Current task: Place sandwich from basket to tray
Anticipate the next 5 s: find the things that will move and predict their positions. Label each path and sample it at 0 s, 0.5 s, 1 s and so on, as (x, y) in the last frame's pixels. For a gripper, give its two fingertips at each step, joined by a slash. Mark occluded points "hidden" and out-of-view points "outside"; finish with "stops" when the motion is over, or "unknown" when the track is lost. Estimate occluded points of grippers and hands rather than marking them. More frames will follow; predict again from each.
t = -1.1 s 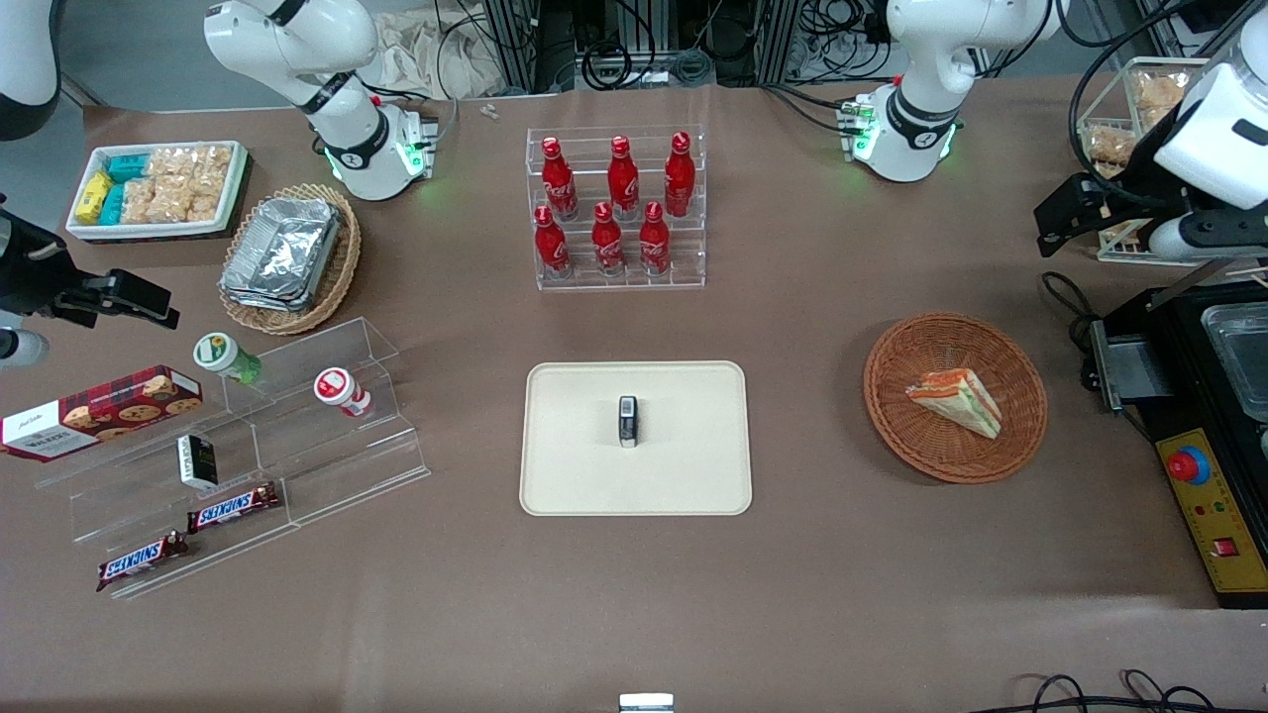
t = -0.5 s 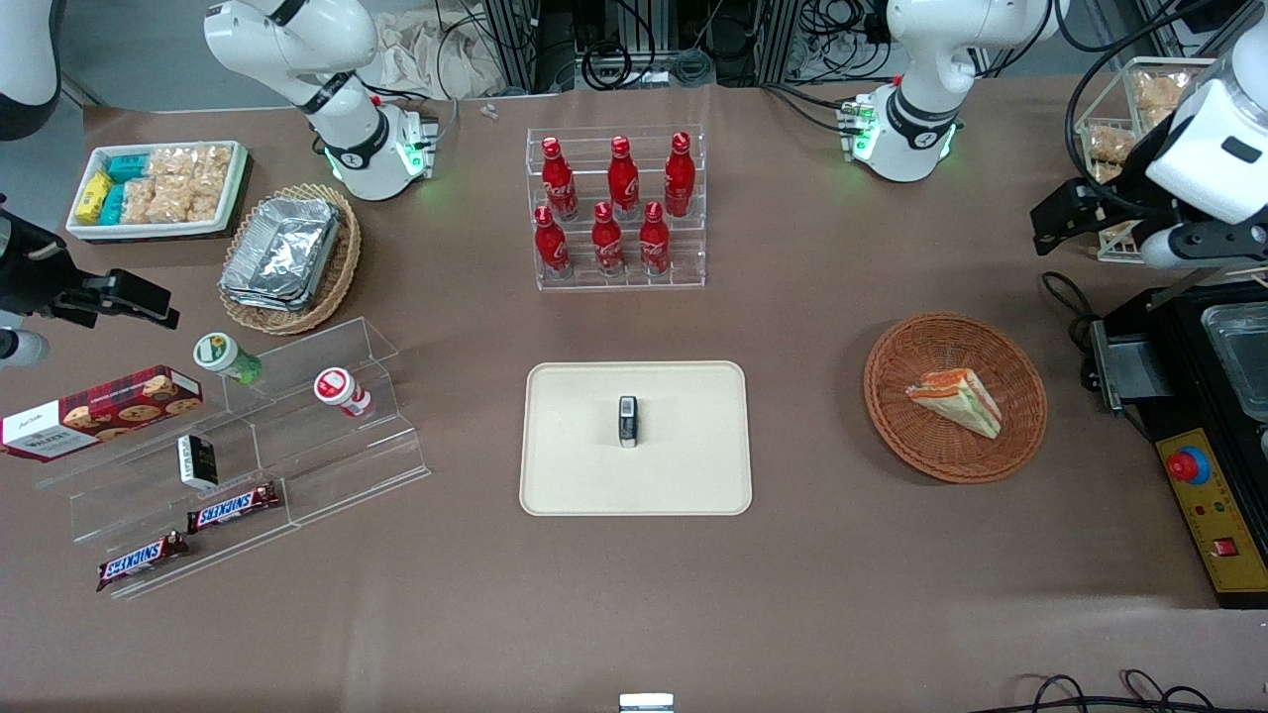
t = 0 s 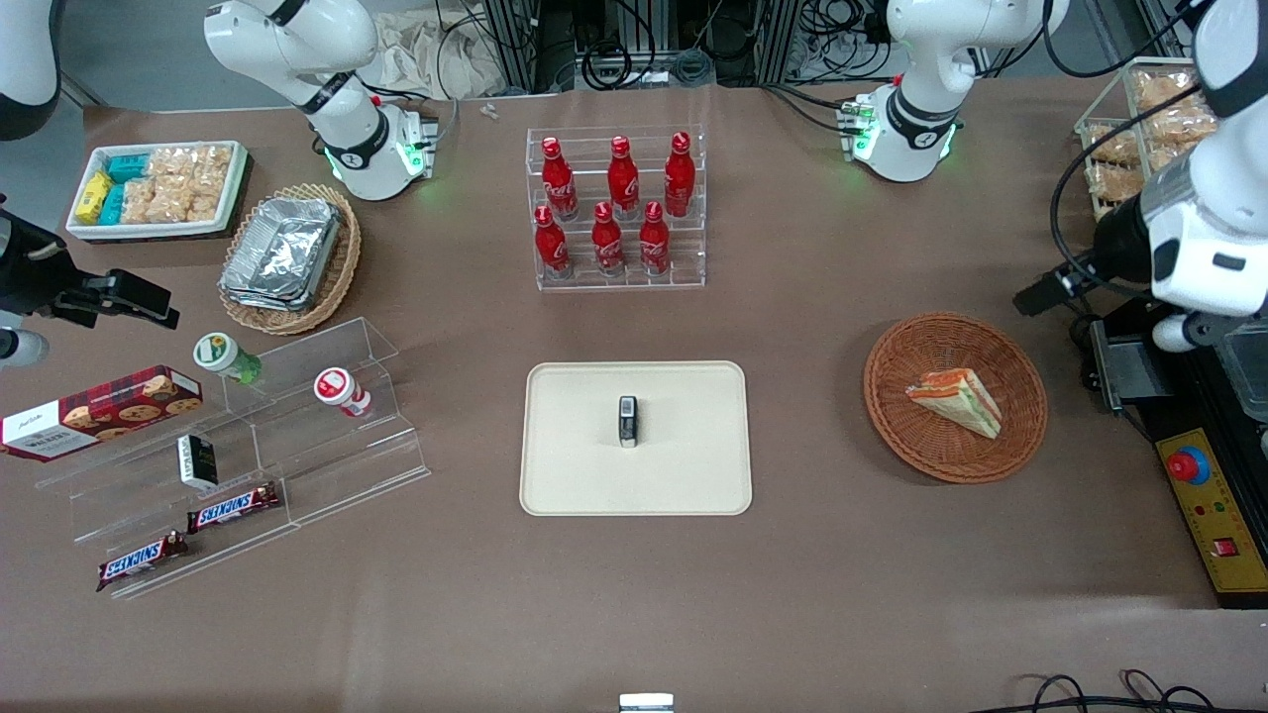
wrapped triangular sandwich: (959, 400) (959, 400) (959, 400) (959, 400) (963, 395) (932, 393) (828, 410) (747, 424) (726, 425) stops
gripper: (1022, 308)/(1085, 272) (989, 376)/(1025, 330) (973, 387)/(999, 342) (954, 409)/(979, 366) (954, 407)/(964, 389) (942, 366)/(951, 359) (787, 366)/(800, 366) (739, 396)/(750, 397) (716, 405)/(727, 407) (714, 406)/(729, 409) (704, 422)/(758, 425)

